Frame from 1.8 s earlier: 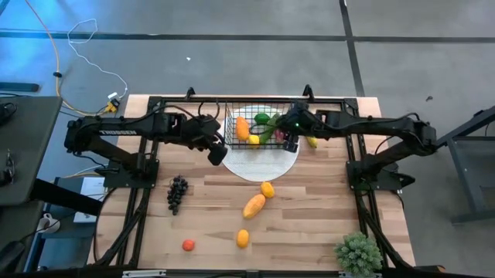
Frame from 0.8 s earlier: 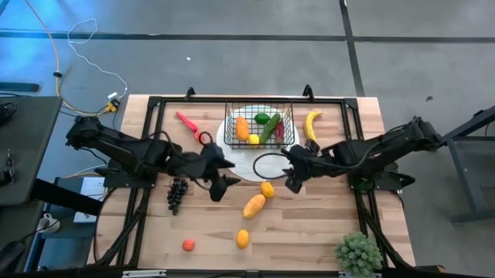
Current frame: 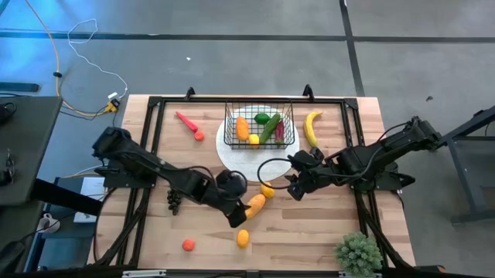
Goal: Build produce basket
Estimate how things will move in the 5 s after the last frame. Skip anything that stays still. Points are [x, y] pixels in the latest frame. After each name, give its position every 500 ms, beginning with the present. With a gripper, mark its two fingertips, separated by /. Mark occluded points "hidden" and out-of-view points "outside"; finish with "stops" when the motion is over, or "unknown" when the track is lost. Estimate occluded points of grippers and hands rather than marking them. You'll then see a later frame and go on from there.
long orange papaya: [254, 206] [254, 206] [254, 206] [256, 205] [254, 195] [254, 146] [247, 115] [245, 115] [243, 114] [242, 113] [240, 111]
robot's left gripper: [245, 192]/[251, 206] [248, 198]/[254, 211] [249, 198]/[256, 210] [249, 203]/[254, 212] [250, 199]/[254, 207] [250, 146]/[256, 154] [241, 115]/[249, 122] [236, 107]/[246, 114] [237, 116]/[245, 122] [236, 115]/[243, 121] [234, 113]/[243, 118]
robot's right gripper: [286, 177]/[291, 168] [286, 177]/[291, 169] [286, 177]/[291, 169] [286, 177]/[291, 169] [285, 173]/[291, 165] [285, 135]/[293, 130] [292, 102]/[301, 97] [303, 87]/[312, 81] [311, 80]/[320, 75] stops

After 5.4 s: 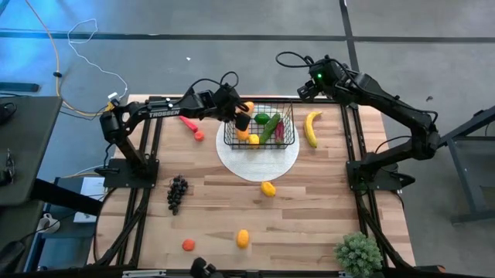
long orange papaya: [243, 111] [244, 114] [261, 124] [259, 126] stops
wrinkled yellow fruit: [268, 189] [268, 189] [268, 189] [268, 189] [268, 189] [268, 189] [268, 189] [268, 189] hidden [262, 167] [262, 132]
robot's left gripper: [238, 115]/[246, 119] [239, 118]/[247, 123] [235, 117]/[246, 120] [241, 127]/[249, 132] [237, 134]/[242, 140] [216, 136]/[221, 144] [209, 141]/[213, 151] [206, 136]/[211, 146] [206, 135]/[211, 146] [206, 135]/[211, 146] [209, 133]/[214, 144]
robot's right gripper: [309, 82]/[318, 77] [310, 83]/[319, 78] [309, 88]/[317, 84] [294, 113]/[302, 109] [283, 152]/[290, 147] [272, 174]/[279, 167] [266, 184]/[273, 177] [263, 191]/[270, 182] [267, 190]/[271, 186] [259, 174]/[262, 172] [261, 136]/[264, 133]

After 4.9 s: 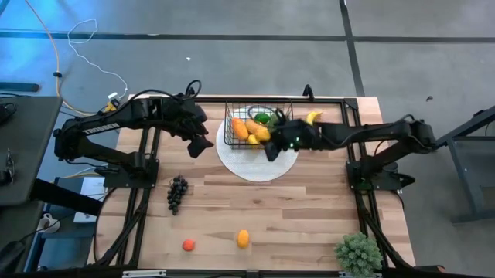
robot's left gripper: [208, 133]/[213, 145] [208, 134]/[214, 144] [201, 132]/[210, 139] [202, 133]/[211, 141] [192, 133]/[203, 140] [191, 132]/[200, 141] [196, 130]/[202, 141] [195, 132]/[201, 142] [198, 132]/[202, 140] [197, 136]/[199, 141] [201, 130]/[204, 134]
robot's right gripper: [260, 141]/[263, 138] [264, 125]/[266, 122] [262, 133]/[264, 130] [261, 137]/[264, 130] [263, 130]/[267, 123] [266, 120]/[271, 112] [270, 114]/[276, 106] stops

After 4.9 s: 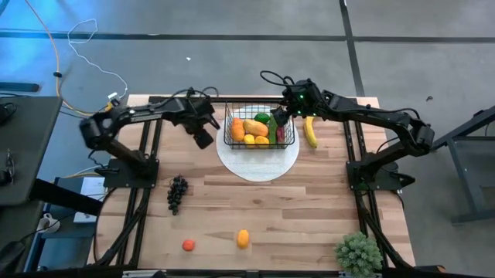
small red round fruit: hidden [216, 120] [233, 121] [233, 131] [236, 143] stops
robot's left gripper: [199, 132]/[202, 136] [217, 118]/[220, 122] [234, 118]/[237, 125] [234, 124]/[239, 133] [222, 126]/[227, 135] [208, 150]/[212, 158] [196, 167]/[201, 176] [191, 169]/[196, 178] stops
robot's right gripper: [271, 110]/[278, 104] [271, 109]/[279, 103] [271, 110]/[278, 104] [270, 113]/[277, 107] [264, 128]/[271, 121] [259, 144]/[264, 135] [256, 168]/[256, 155] [258, 192]/[252, 179] [255, 218]/[245, 208] [251, 234]/[240, 226] [250, 243]/[239, 236]

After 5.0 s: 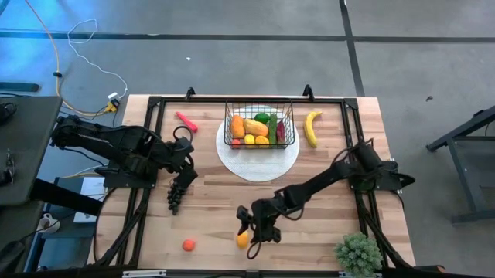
small orange mango: [243, 239] [242, 239] [239, 238] [237, 237] hidden hidden hidden [241, 133] stops
robot's left gripper: [191, 167]/[197, 175] [191, 167]/[197, 175] [191, 167]/[197, 175] [191, 166]/[198, 174] [181, 139]/[189, 148] [173, 120]/[182, 128] [174, 113]/[184, 120] [173, 119]/[186, 123] [178, 126]/[190, 125] [184, 127]/[195, 123] [187, 129]/[197, 124]
robot's right gripper: [250, 243]/[239, 236] [248, 243]/[238, 237] [247, 241]/[238, 236] [239, 229]/[235, 224] [228, 187]/[228, 181] [240, 143]/[243, 138] [246, 130]/[248, 126] [245, 139]/[247, 133] [250, 135]/[253, 127] [256, 129]/[259, 121] [252, 123]/[255, 115]

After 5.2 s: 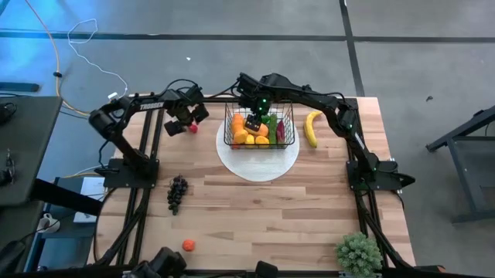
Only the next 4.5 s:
red chili pepper: [187, 122] [186, 123] [188, 124] [191, 124] [196, 121] [200, 123] [203, 124] [206, 125] hidden hidden
robot's left gripper: [186, 130]/[196, 125] [187, 130]/[191, 128] [186, 134]/[189, 133] [189, 130]/[191, 131] [193, 127]/[195, 128] [199, 131]/[200, 133] [206, 133]/[206, 135] [209, 133]/[210, 137] [214, 126]/[216, 134] [212, 116]/[215, 125]
robot's right gripper: [252, 123]/[255, 115] [253, 124]/[256, 115] [253, 121]/[257, 113] [248, 127]/[255, 120] [232, 146]/[239, 138] [209, 140]/[216, 131] [199, 129]/[206, 120] [203, 126]/[203, 126] [216, 120]/[216, 120] [256, 104]/[256, 104]

